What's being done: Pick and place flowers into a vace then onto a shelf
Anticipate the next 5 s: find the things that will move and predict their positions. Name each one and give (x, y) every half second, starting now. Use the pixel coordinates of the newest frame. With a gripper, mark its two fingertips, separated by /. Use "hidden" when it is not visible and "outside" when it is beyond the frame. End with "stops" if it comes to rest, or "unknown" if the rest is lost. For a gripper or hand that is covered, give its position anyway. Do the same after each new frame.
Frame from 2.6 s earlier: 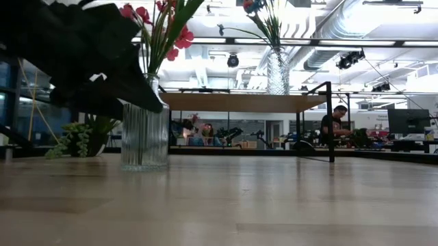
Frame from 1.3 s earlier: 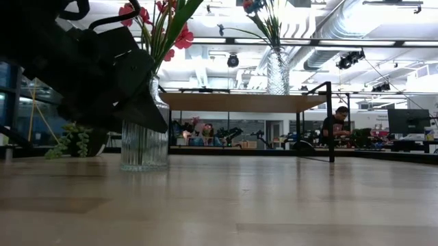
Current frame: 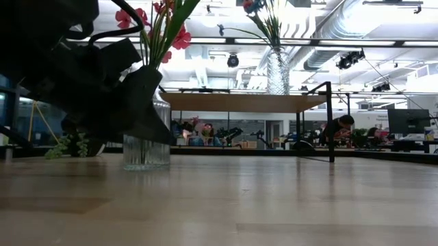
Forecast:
ribbed glass vase with red flowers: (146, 123) (150, 120) (158, 105) (166, 68) hidden hidden hidden hidden hidden hidden hidden
robot's left gripper: (145, 139)/(170, 134) (147, 139)/(172, 132) (158, 127)/(183, 121) (164, 87)/(187, 75) (166, 26)/outside outside outside outside outside outside outside

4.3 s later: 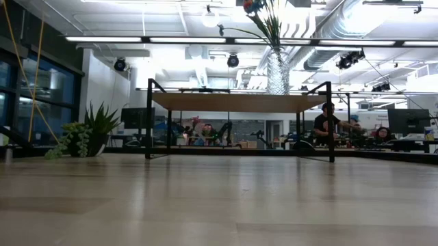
ribbed glass vase with red flowers: hidden hidden hidden hidden (188, 12) (191, 25) (193, 37) (193, 47) (192, 57) (191, 63) (191, 66)
robot's left gripper: outside outside outside (182, 6)/outside (185, 28)/(202, 19) (190, 43)/(207, 35) (187, 52)/(204, 46) (188, 65)/(205, 59) (187, 71)/(204, 65) (185, 77)/(202, 71) (185, 78)/(202, 72)

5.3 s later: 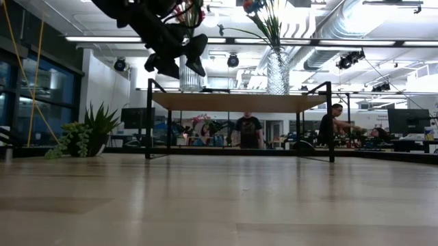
robot's left gripper: (185, 81)/(203, 76) (187, 85)/(204, 81) (185, 88)/(202, 84) (189, 93)/(208, 88) (186, 97)/(207, 93) (186, 98)/(208, 92) stops

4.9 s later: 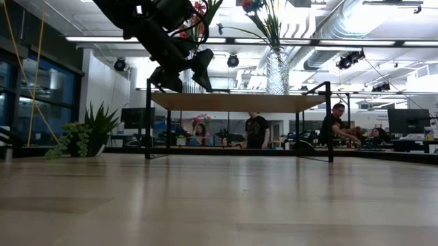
robot's left gripper: (188, 97)/(210, 91) (185, 90)/(207, 84) (178, 81)/(199, 74) (184, 56)/(200, 35) outside outside outside outside outside outside (126, 13)/outside

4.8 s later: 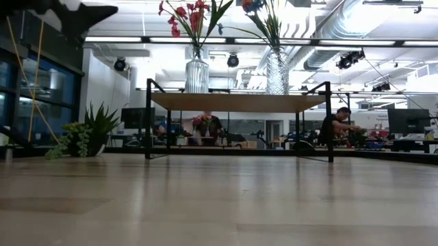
robot's left gripper: (117, 11)/outside (133, 17)/outside (140, 9)/outside (121, 10)/outside (122, 38)/(103, 3) (122, 45)/(108, 14) (122, 48)/(108, 17) (122, 50)/(108, 19) (123, 52)/(112, 24) (129, 53)/(124, 28) (131, 53)/(121, 27)
robot's right gripper: outside outside outside outside outside outside outside/(367, 0) outside/(365, 9) outside/(345, 26) outside/(341, 24) outside/(341, 22)

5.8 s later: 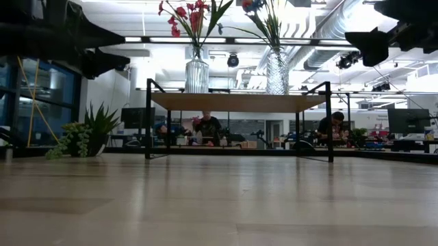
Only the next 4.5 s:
robot's left gripper: (131, 62)/(125, 39) (130, 67)/(127, 46) (129, 75)/(126, 54) stops

